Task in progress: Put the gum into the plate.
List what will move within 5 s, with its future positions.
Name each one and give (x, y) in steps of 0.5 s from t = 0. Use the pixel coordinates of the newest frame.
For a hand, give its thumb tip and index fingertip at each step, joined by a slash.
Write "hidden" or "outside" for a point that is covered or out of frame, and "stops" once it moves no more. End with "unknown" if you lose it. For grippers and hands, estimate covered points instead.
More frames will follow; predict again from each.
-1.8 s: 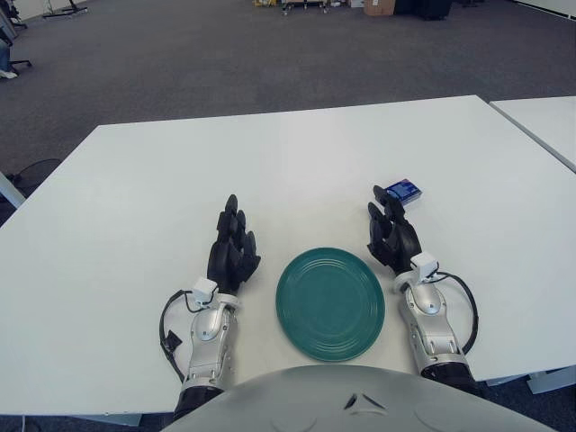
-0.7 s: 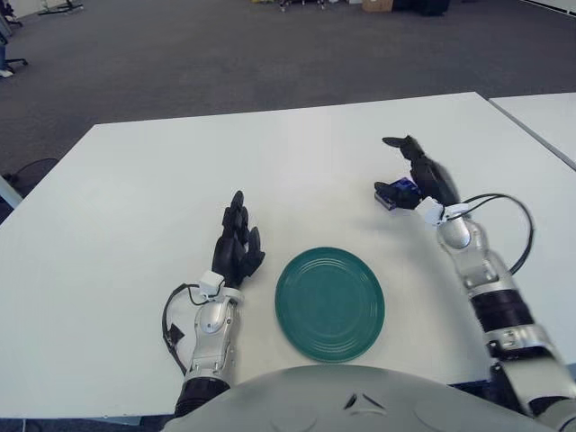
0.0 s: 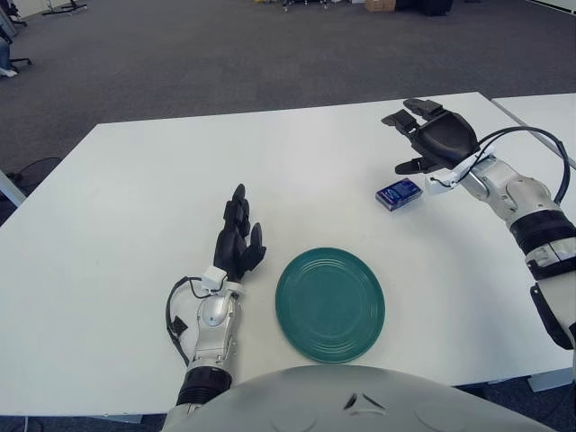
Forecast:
blue gum pack: (398, 193) (398, 193) (398, 193) (398, 193) (400, 193) (401, 192) (403, 191) (407, 191) (410, 195) (413, 199) (415, 200)
left robot hand: (257, 223)/(241, 185) (256, 223)/(240, 185) (256, 223)/(239, 185) (256, 223)/(239, 185) (254, 221)/(238, 183) (253, 219)/(238, 182) (252, 217)/(238, 181) (250, 215)/(237, 179) (246, 213)/(232, 178) (240, 211)/(225, 178) (234, 209)/(219, 177)
right robot hand: (396, 169)/(382, 121) (405, 193)/(388, 150) (400, 207)/(383, 166) (396, 220)/(378, 182) (398, 220)/(381, 183) (400, 220)/(383, 185) (402, 220)/(386, 186) (405, 218)/(391, 185) (404, 216)/(395, 185) stops

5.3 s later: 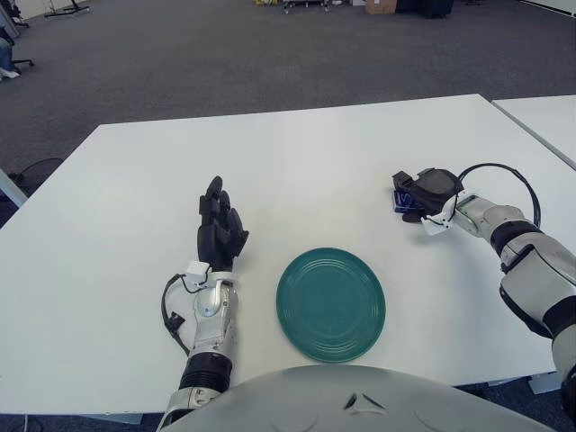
blue gum pack: (415, 200) (400, 177) (379, 108) (351, 120) (332, 166) (326, 231) (337, 253) (338, 263) (330, 270) (327, 286) (323, 287)
right robot hand: (402, 218)/(397, 187) (393, 197)/(383, 166) (370, 135)/(357, 93) (348, 149)/(327, 107) (338, 191)/(304, 157) (347, 248)/(293, 228) (360, 264)/(303, 253) (362, 272)/(305, 265) (353, 279)/(299, 271) (348, 292)/(296, 281) (349, 296)/(292, 281)

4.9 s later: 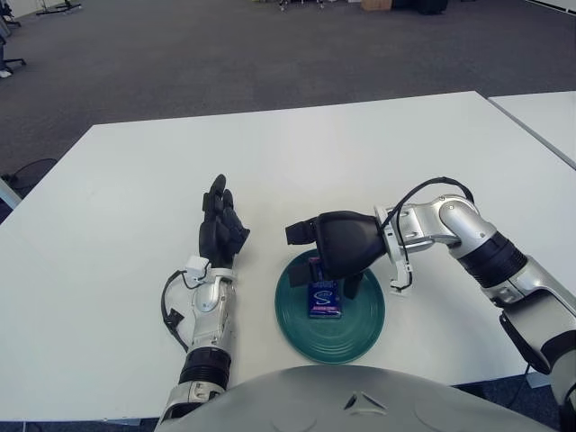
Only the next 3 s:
left robot hand: (229, 208)/(221, 175) (233, 211)/(226, 176) (235, 214)/(229, 178) (234, 215)/(229, 179) (238, 216)/(232, 178) (236, 218)/(230, 181) (237, 223)/(233, 187)
right robot hand: (349, 296)/(293, 283) (345, 284)/(290, 258) (344, 250)/(307, 209) (363, 212)/(351, 173) (396, 180)/(397, 162) (396, 178)/(399, 164) (397, 183)/(399, 168)

